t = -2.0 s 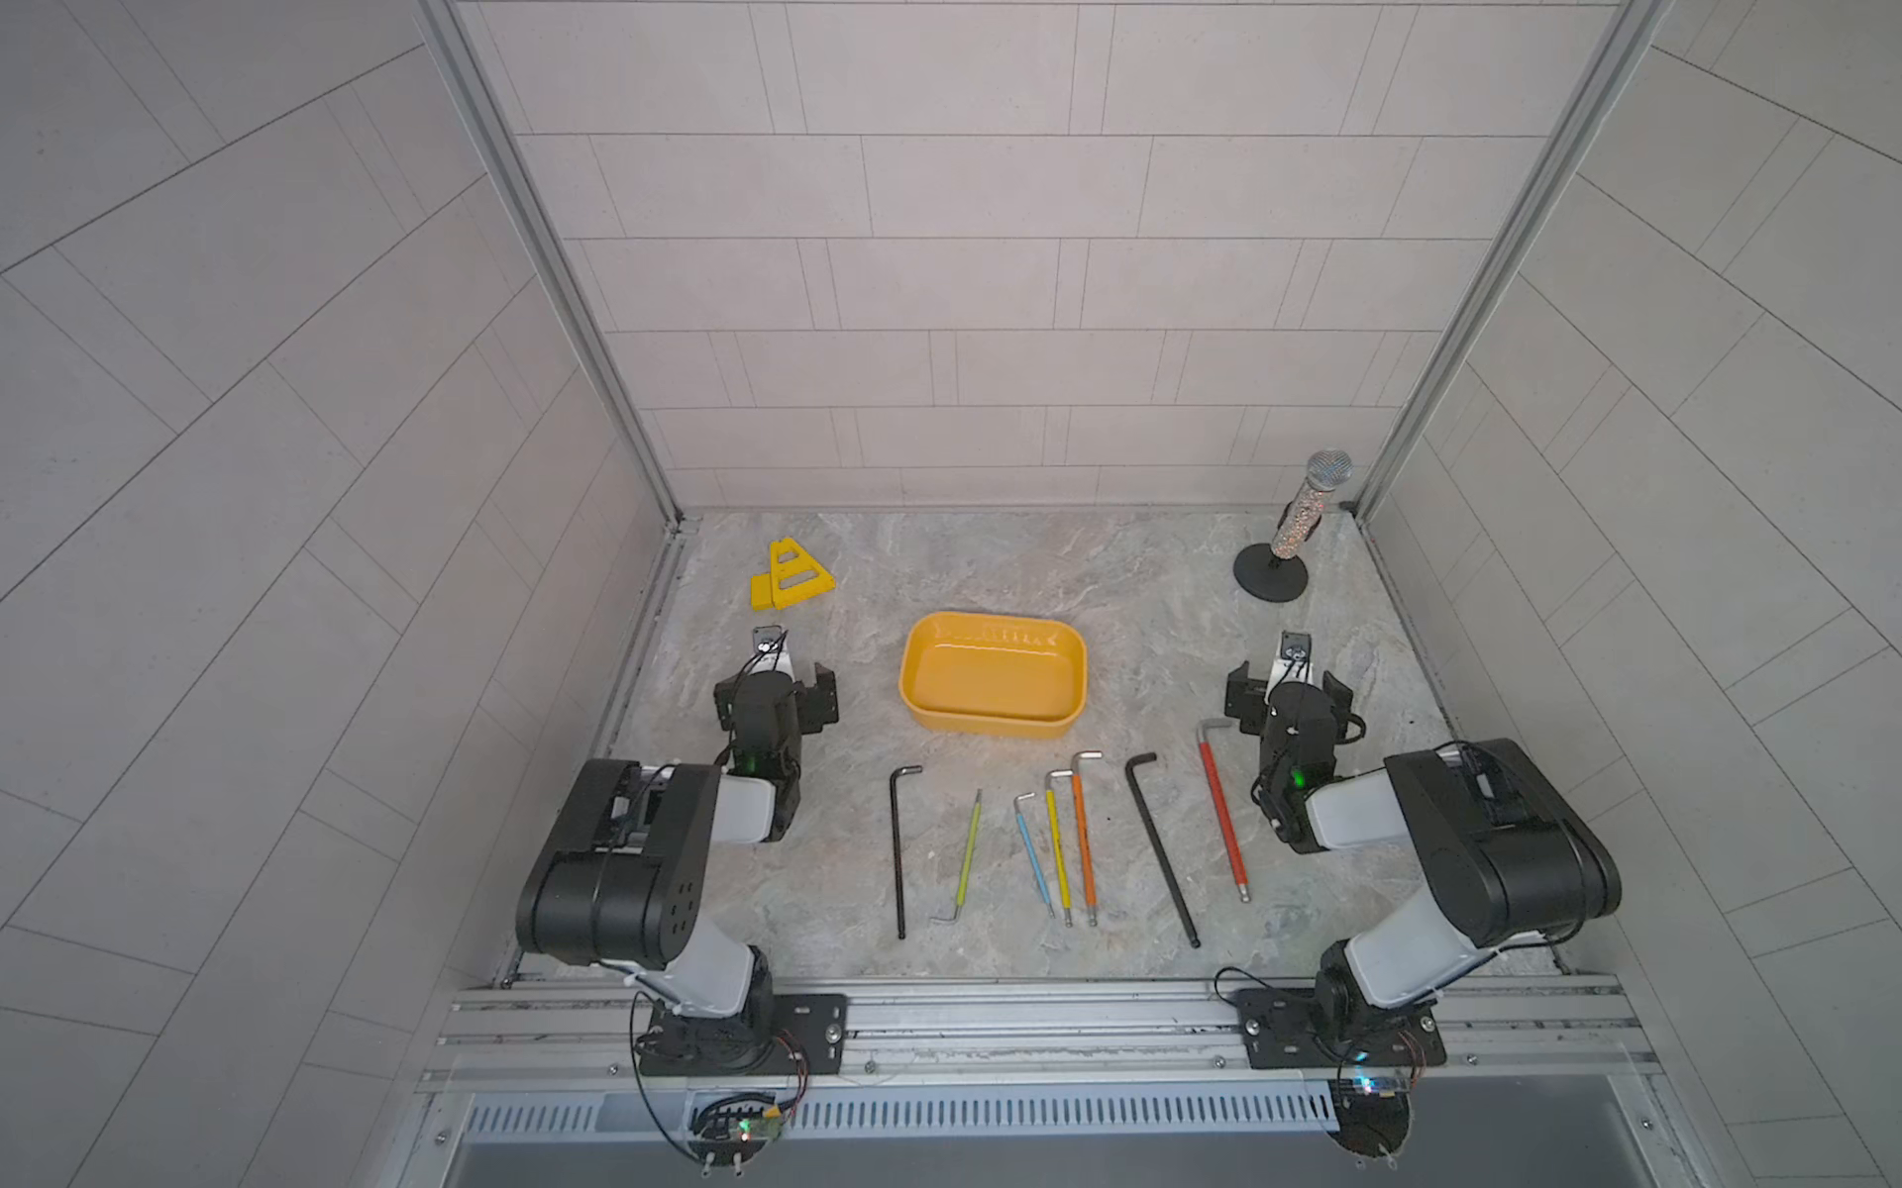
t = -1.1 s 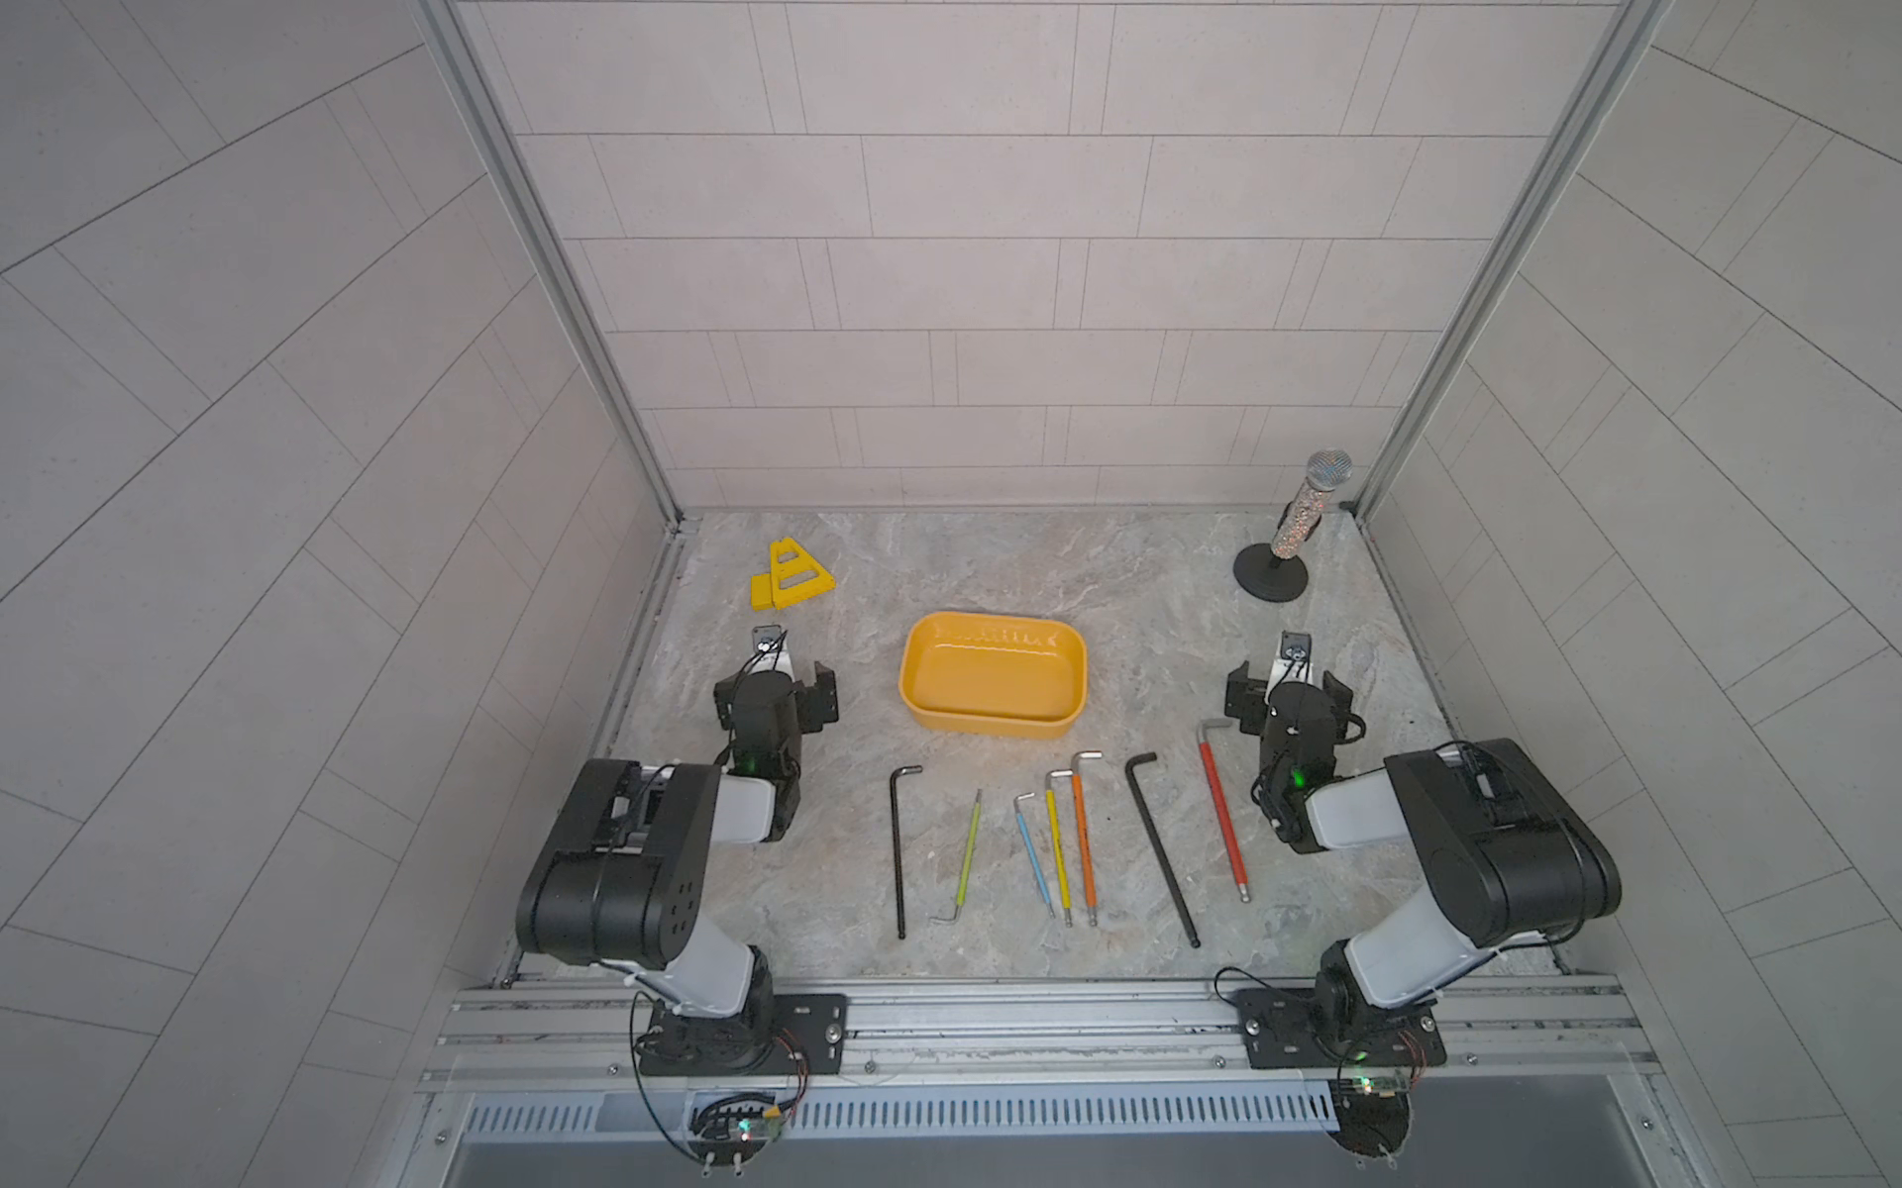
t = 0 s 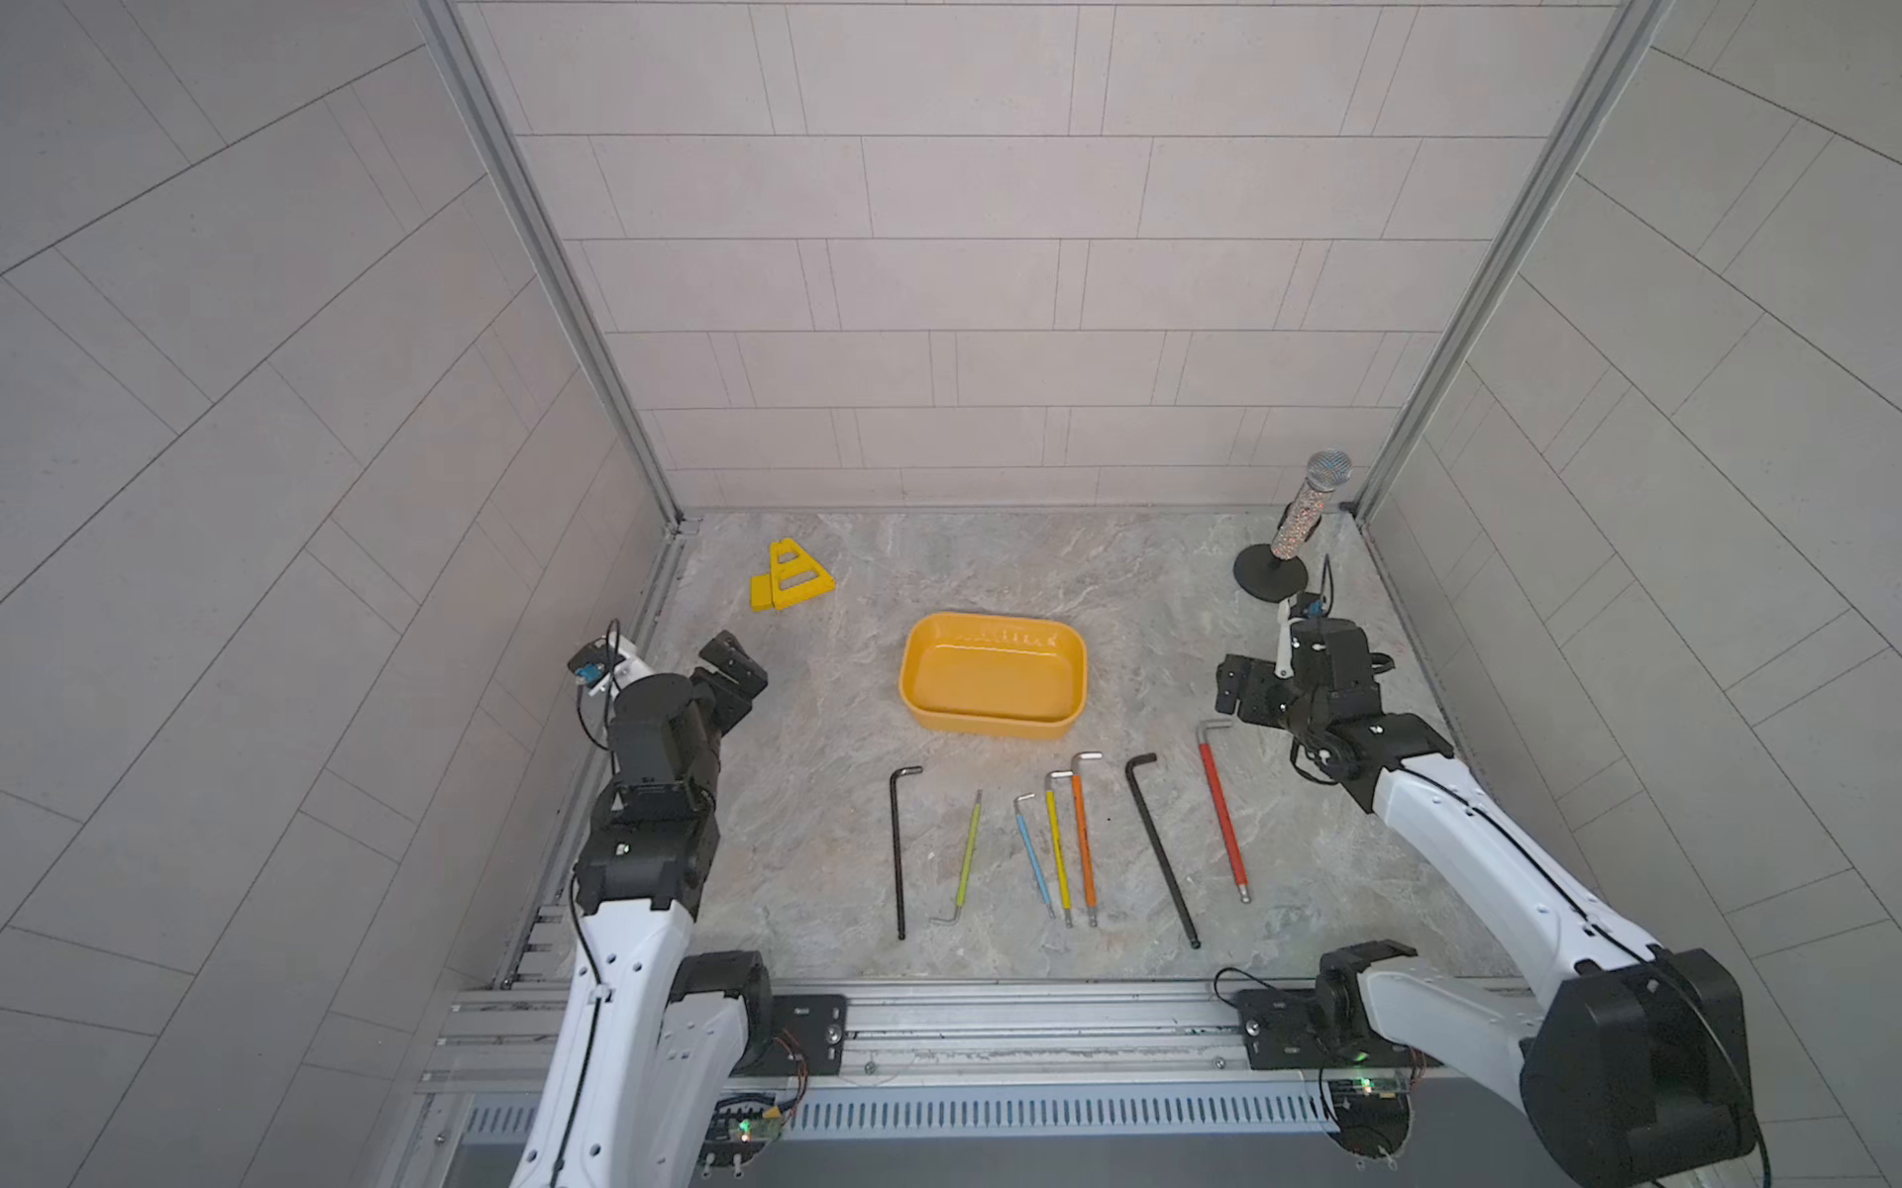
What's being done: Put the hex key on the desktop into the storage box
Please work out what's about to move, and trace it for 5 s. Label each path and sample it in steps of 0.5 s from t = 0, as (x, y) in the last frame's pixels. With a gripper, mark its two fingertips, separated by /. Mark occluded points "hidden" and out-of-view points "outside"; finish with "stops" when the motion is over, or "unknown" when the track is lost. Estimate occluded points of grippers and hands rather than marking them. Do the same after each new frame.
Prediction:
red hex key: (1225, 808) (1225, 808) (1225, 808) (1225, 808) (1225, 808) (1225, 808) (1224, 807) (1221, 802) (1221, 769) (1192, 722) (1135, 702)
left gripper: (654, 671)/(731, 636) (776, 627)/(814, 644) (785, 653)/(823, 677) (806, 669)/(845, 699) (818, 671)/(857, 703) (823, 671)/(862, 703) (823, 671)/(862, 700) (823, 668)/(865, 698) (817, 650)/(862, 674) (823, 639)/(871, 662) (850, 626)/(893, 655)
right gripper: (1221, 665)/(1225, 704) (1225, 713)/(1216, 751) (1236, 740)/(1227, 778) (1219, 773)/(1220, 804) (1212, 802)/(1232, 811) (1210, 813)/(1234, 813) (1212, 810)/(1230, 810) (1209, 805)/(1227, 805) (1209, 778)/(1227, 775) (1183, 731)/(1201, 725) (1128, 711)/(1144, 705)

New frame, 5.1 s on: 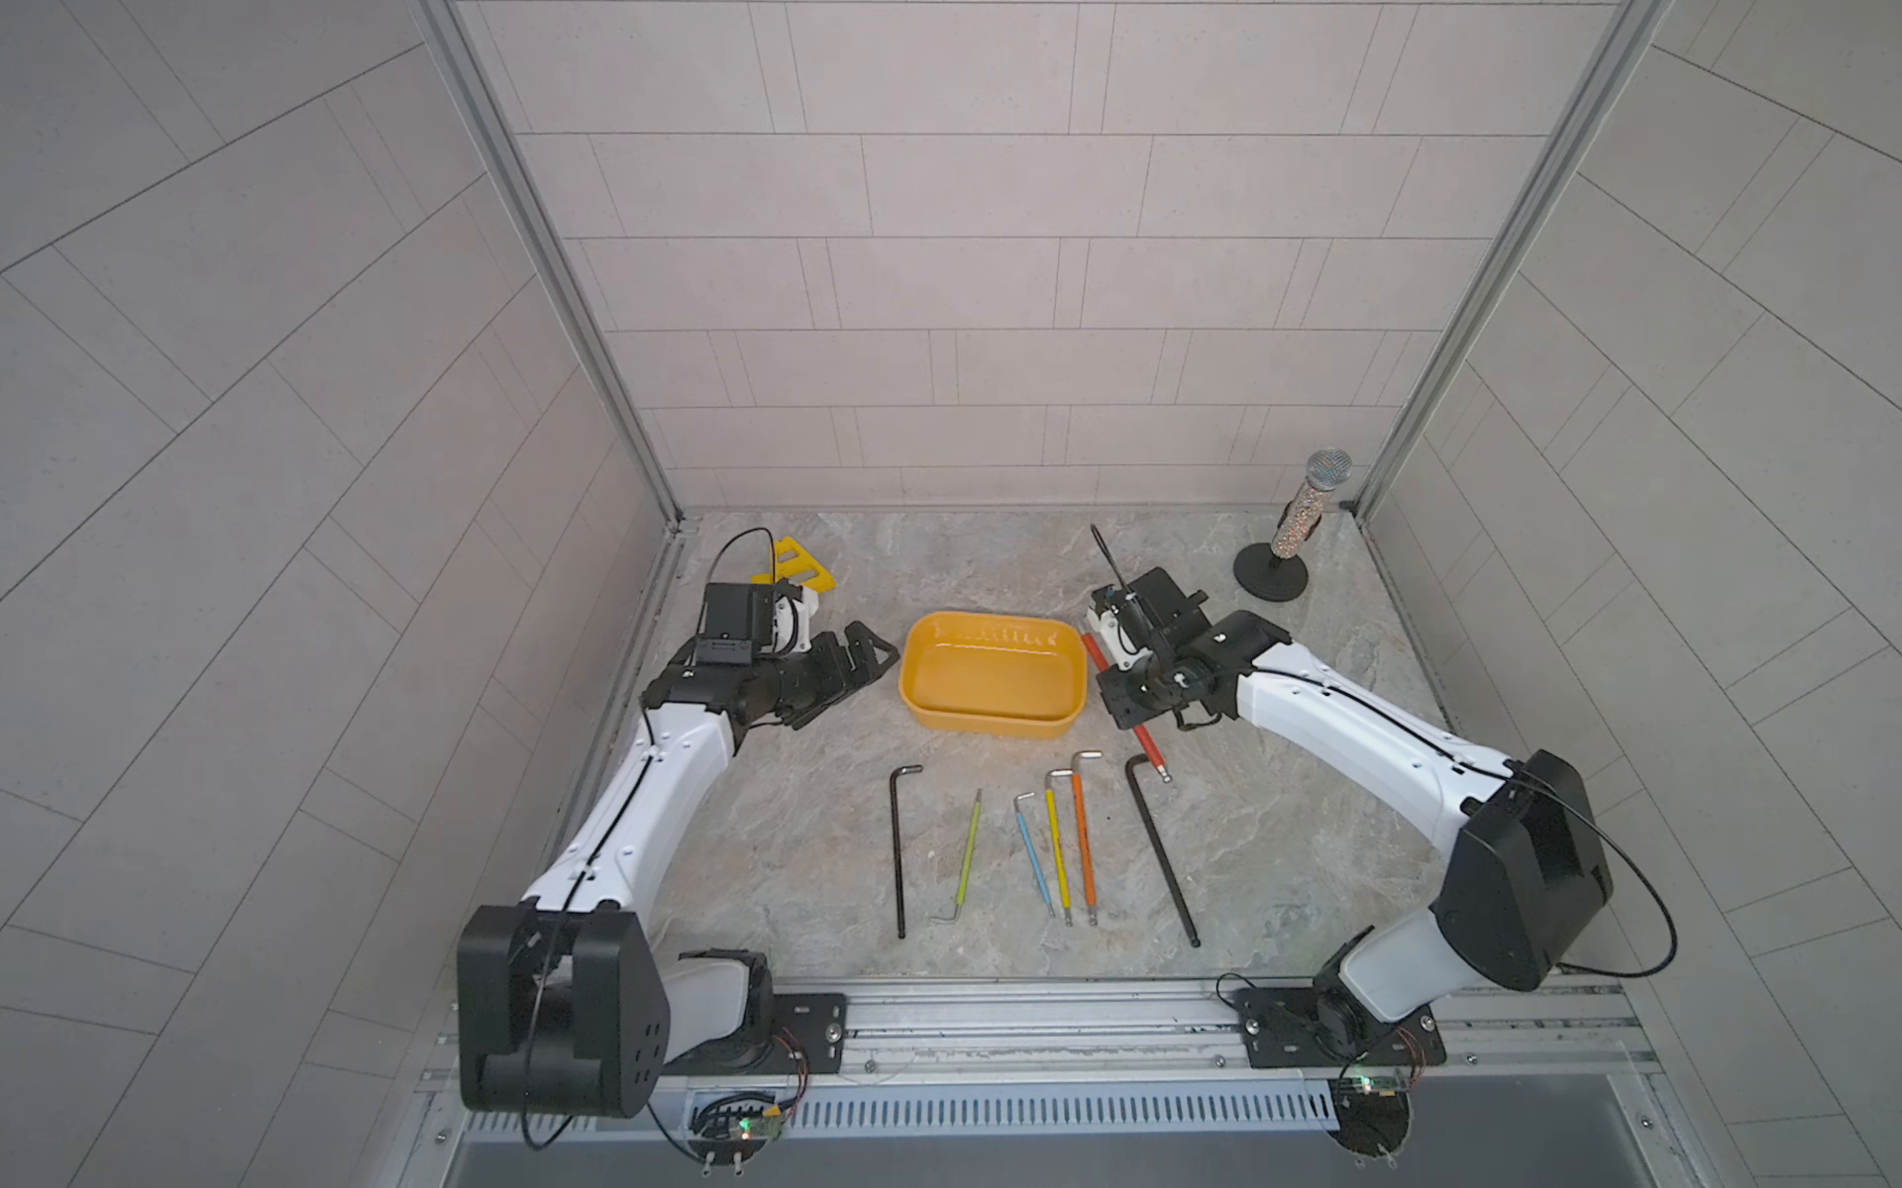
red hex key: (1123, 698) (1085, 668) (1035, 655) (1008, 657) (1000, 667) (996, 676) (996, 686) stops
right gripper: (1117, 707)/(1132, 701) (1079, 677)/(1094, 668) (1034, 664)/(1047, 657) (1011, 666)/(1023, 658) (1003, 676)/(1015, 667) (999, 685)/(1010, 676) (998, 694)/(1010, 685) (994, 701)/(1011, 695) (987, 687)/(1013, 692) (1017, 636)/(1044, 664) (1071, 677)/(1093, 713)

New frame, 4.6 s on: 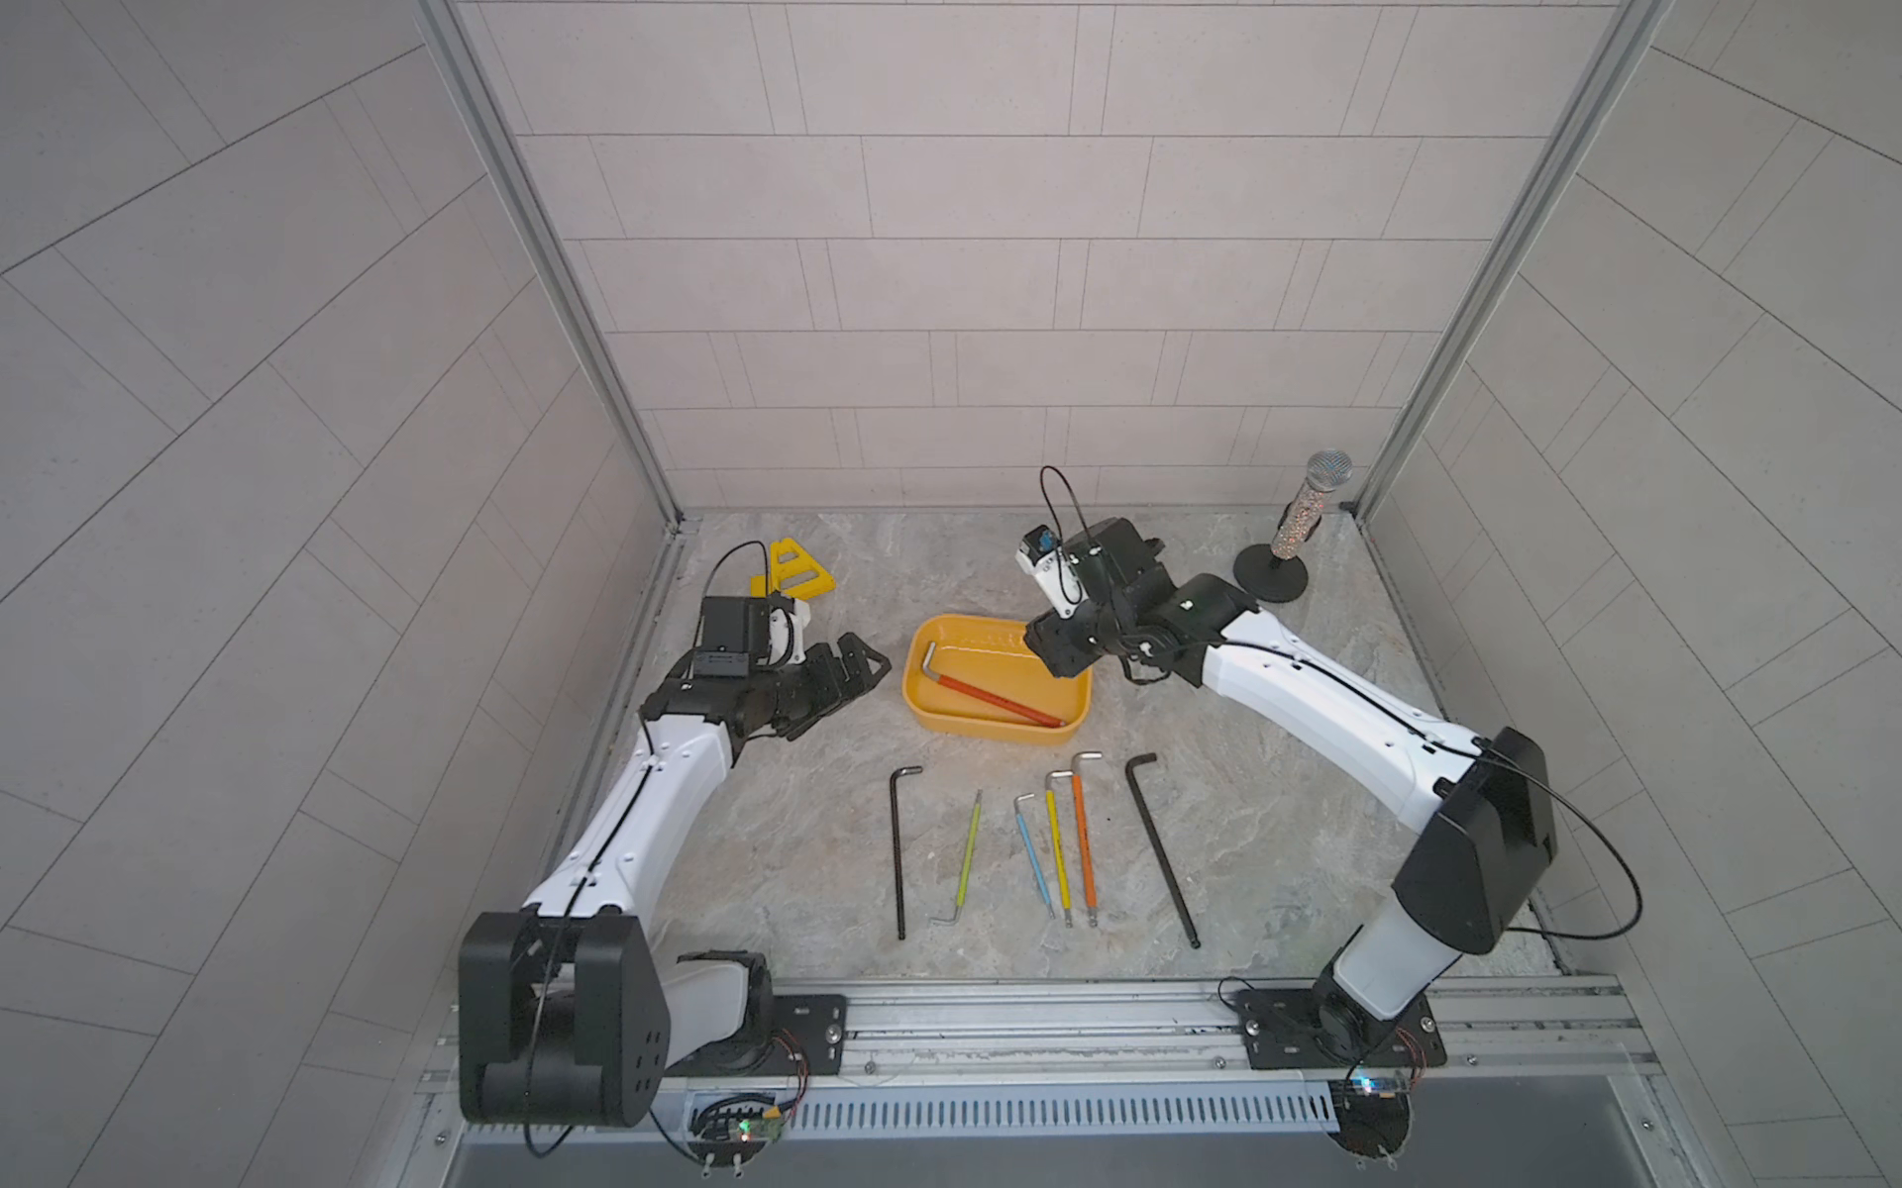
large black hex key: (1159, 843) (1159, 843) (1159, 843) (1159, 843) (1159, 843) (1159, 843) (1159, 843) (1159, 843) (1164, 849) (1169, 837) (1160, 802)
right gripper: (1031, 639)/(1058, 671) (1081, 687)/(1102, 724) (1131, 736)/(1145, 777) (1172, 782)/(1181, 827) (1158, 802)/(1171, 842) (1149, 820)/(1170, 848) (1147, 838)/(1171, 848) (1145, 846)/(1166, 844) (1149, 850)/(1168, 845) (1157, 839)/(1174, 833) (1154, 810)/(1172, 804)

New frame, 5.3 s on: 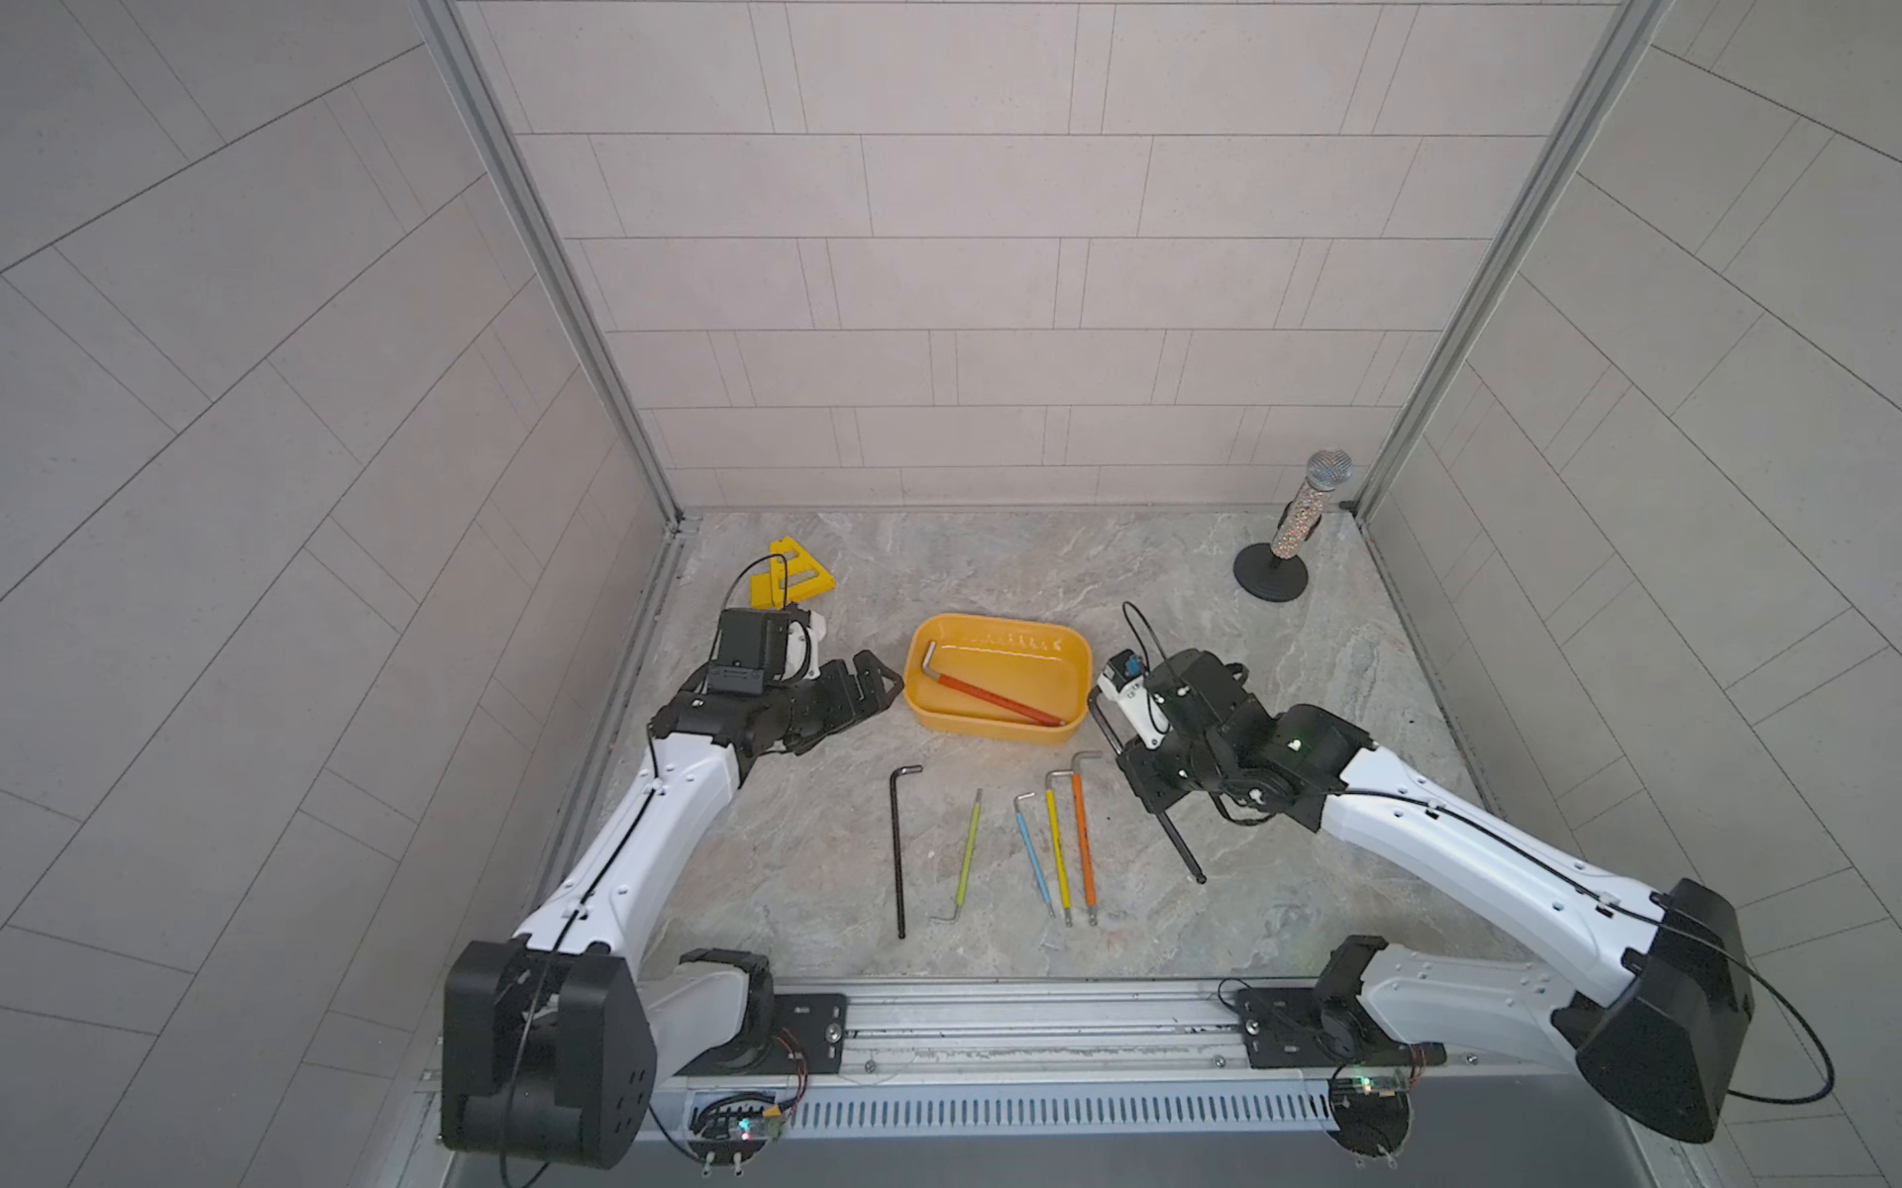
large black hex key: (1144, 784) (1112, 760) (1076, 721) (1041, 682) (1013, 659) (996, 669) (997, 683) stops
left gripper: (868, 653)/(903, 686) (868, 653)/(903, 686) (868, 622)/(905, 653) (868, 591)/(906, 621) (832, 582)/(871, 606) (832, 580)/(871, 603) (832, 579)/(871, 603) (832, 579)/(871, 603) (832, 581)/(871, 605) (837, 584)/(875, 611) (847, 603)/(881, 630)
right gripper: (1141, 796)/(1159, 790) (1108, 769)/(1126, 763) (1073, 729)/(1088, 721) (1038, 688)/(1050, 679) (1004, 662)/(1016, 653) (987, 672)/(999, 663) (988, 686)/(1000, 677) (990, 689)/(1002, 680) (981, 682)/(1004, 691) (994, 647)/(1026, 676) (1048, 679)/(1085, 718)

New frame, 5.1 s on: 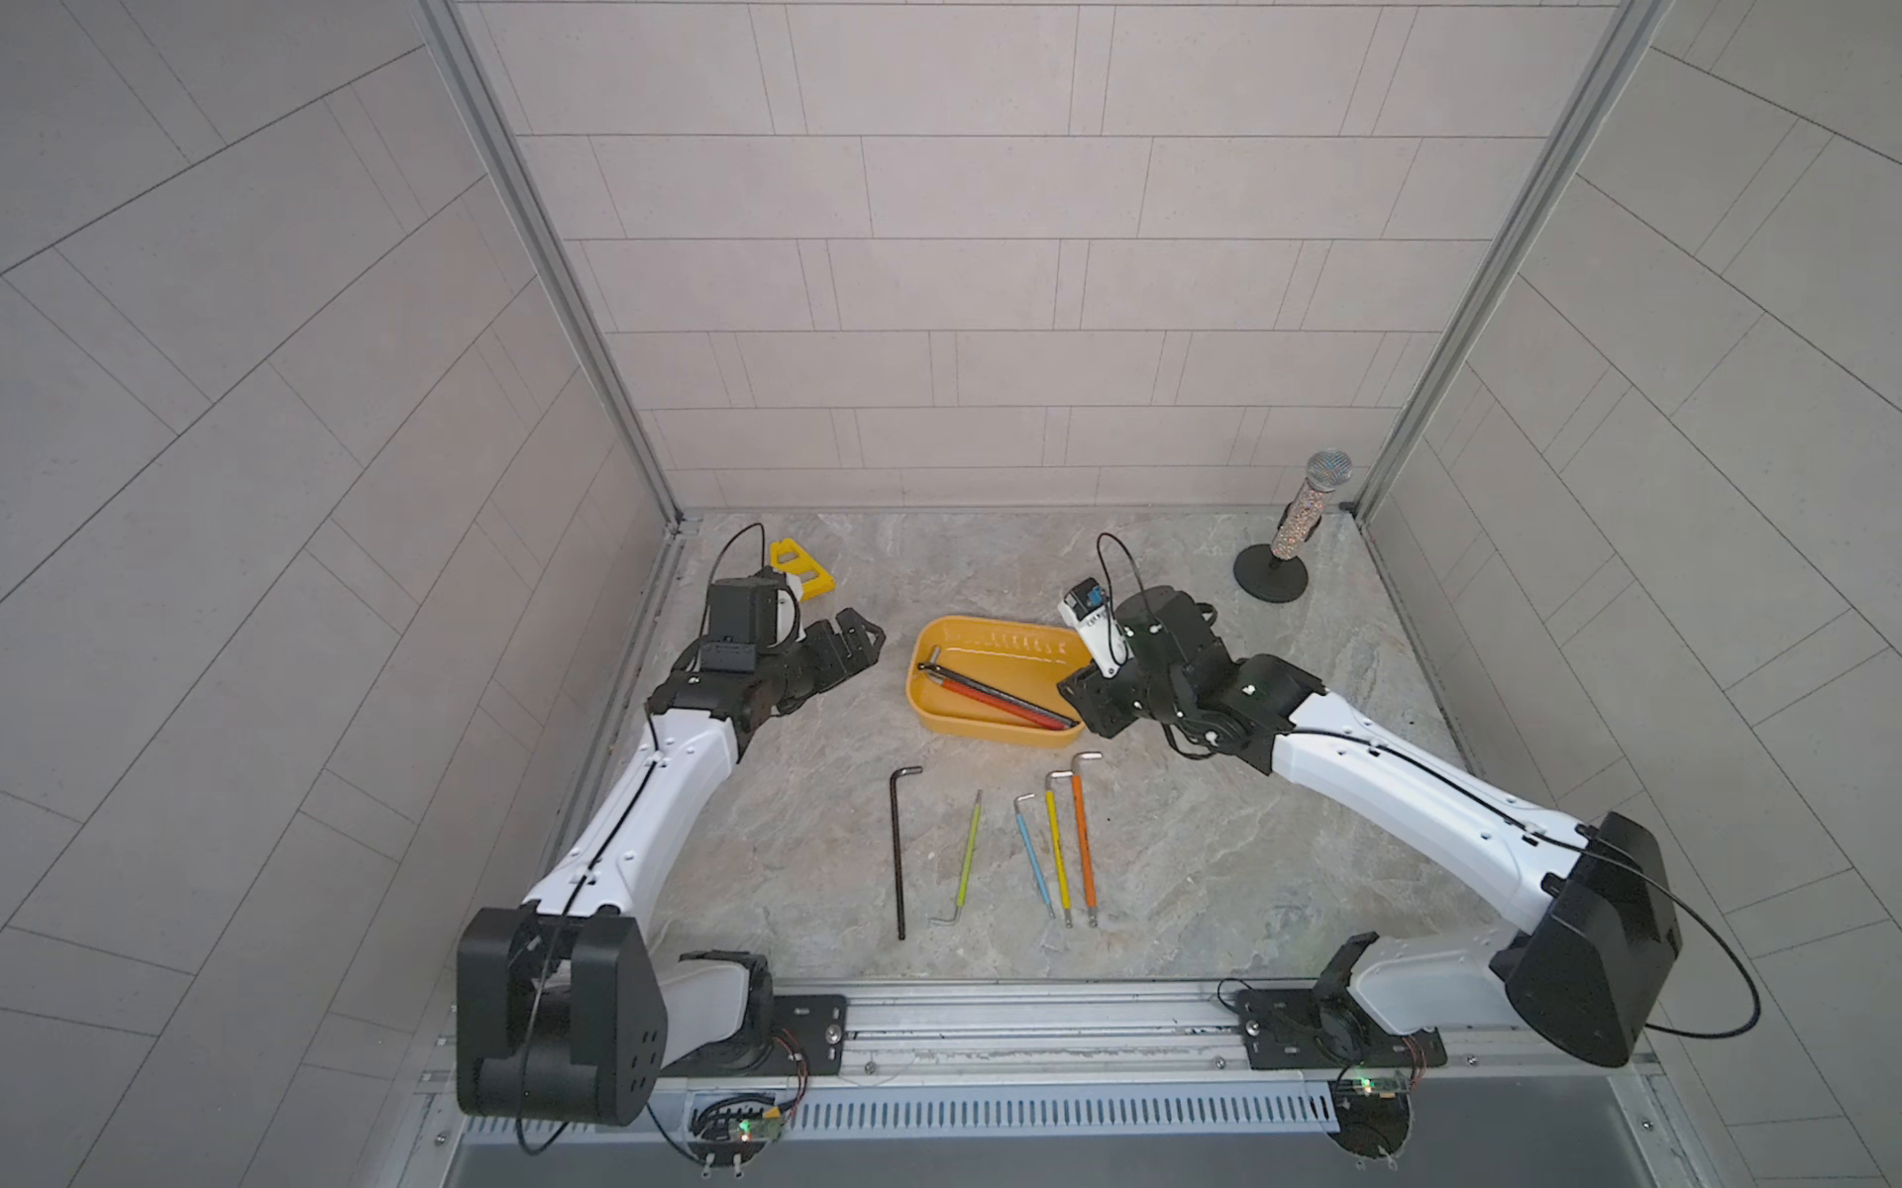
orange hex key: (1085, 835) (1085, 835) (1085, 835) (1085, 835) (1085, 835) (1085, 835) (1091, 835) (1105, 835) (1138, 825) (1155, 776) (1120, 728)
left gripper: (850, 609)/(883, 636) (870, 626)/(897, 655) stops
right gripper: (1064, 692)/(1103, 734) (1099, 722)/(1125, 766) (1100, 750)/(1118, 793) (1085, 790)/(1102, 823) (1073, 827)/(1094, 841) (1076, 841)/(1097, 843) (1079, 844)/(1097, 841) (1094, 847)/(1114, 843) (1129, 839)/(1147, 833) (1149, 797)/(1166, 791) (1125, 751)/(1142, 742)

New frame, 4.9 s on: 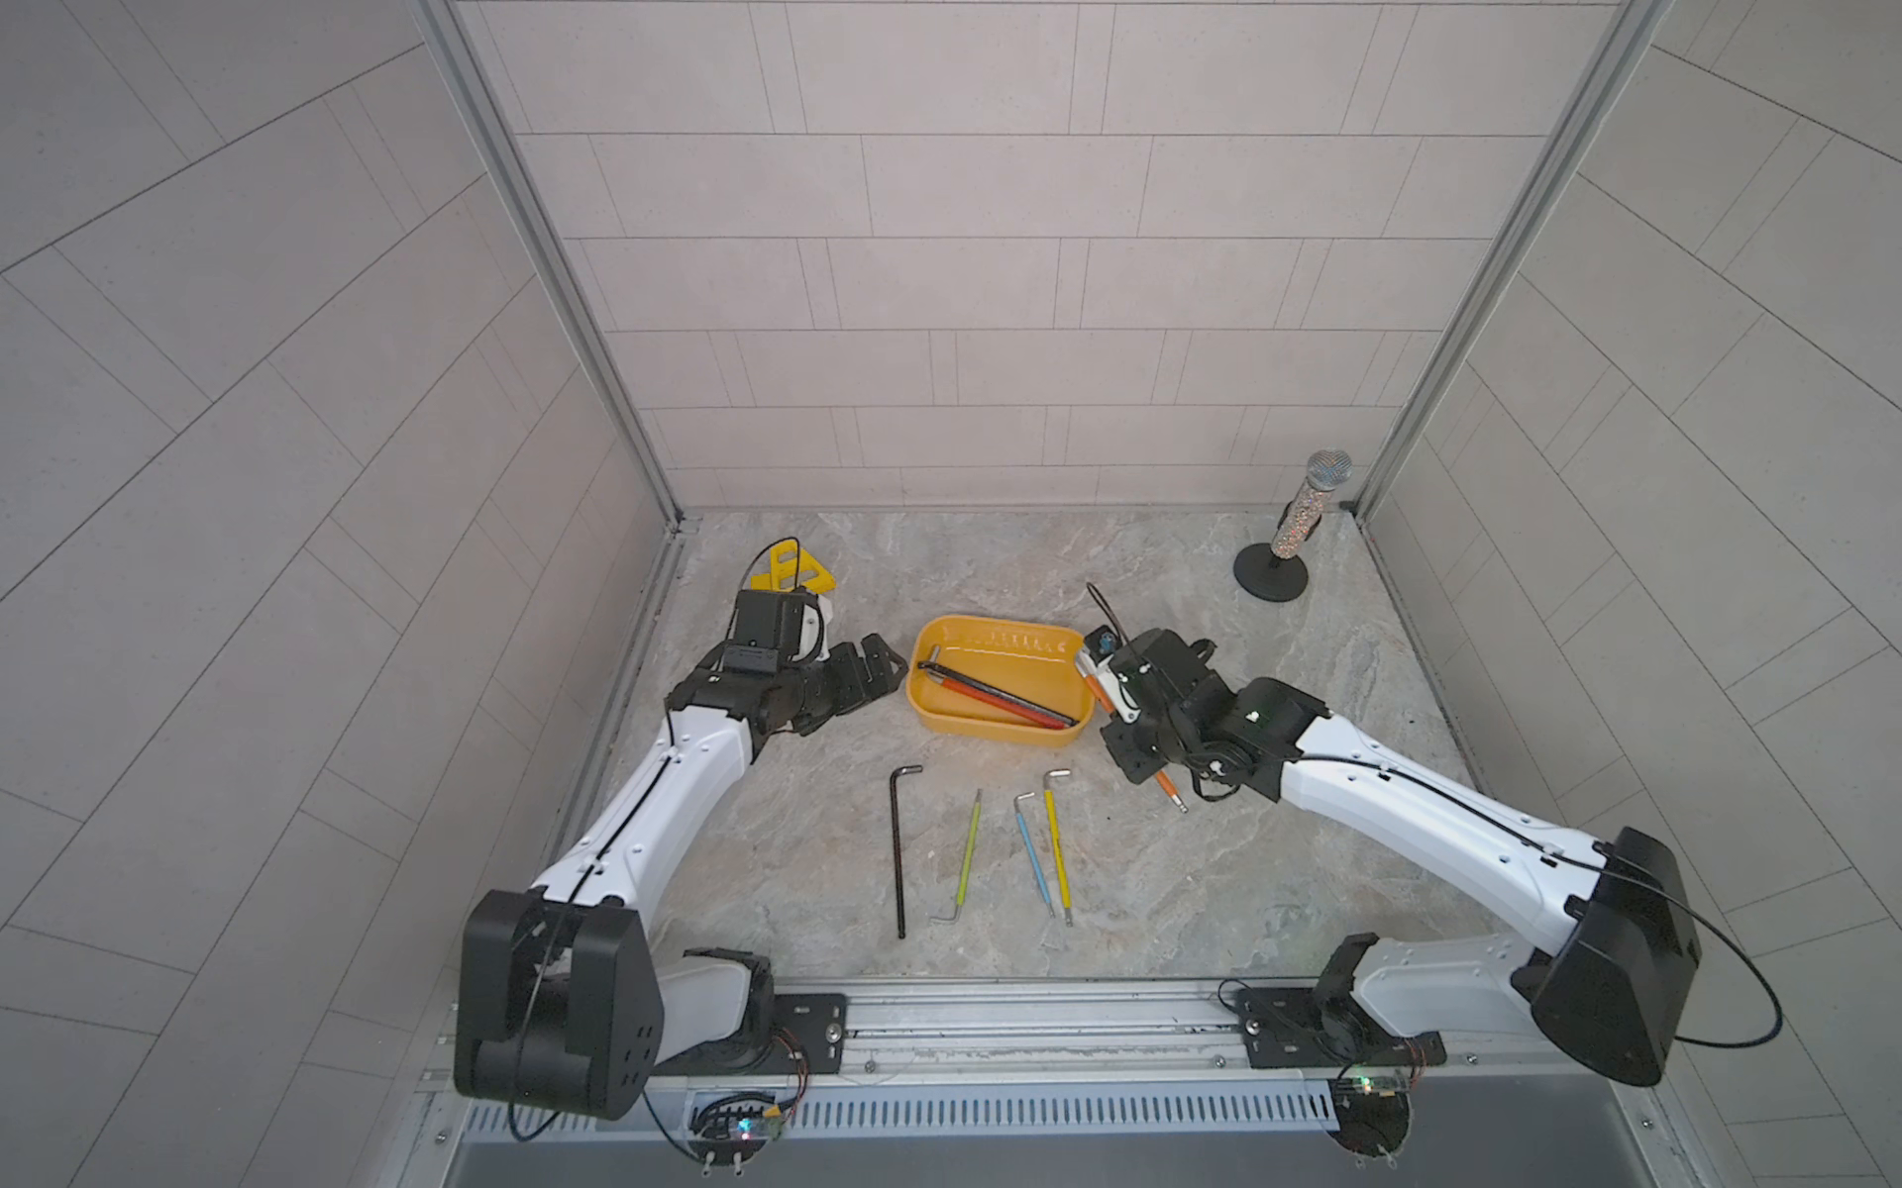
orange hex key: (1132, 734) (1073, 704) (1046, 683) (1022, 677) (1007, 665) (1007, 676) stops
left gripper: (874, 636)/(906, 668) (871, 612)/(906, 642) (871, 594)/(912, 624) (862, 591)/(900, 621) (859, 594)/(898, 621) (856, 594)/(895, 621) (856, 594)/(895, 621) (856, 594)/(895, 622) (855, 598)/(894, 627) (849, 607)/(888, 634) (846, 624)/(887, 651)
right gripper: (1135, 757)/(1153, 748) (1085, 728)/(1100, 719) (1055, 701)/(1070, 692) (1028, 689)/(1040, 680) (1010, 674)/(1022, 665) (1010, 682)/(1022, 673) (1010, 689)/(1022, 681) (1009, 692)/(1023, 685) (999, 685)/(1028, 699) (1015, 675)/(1050, 703) (1057, 721)/(1089, 757)

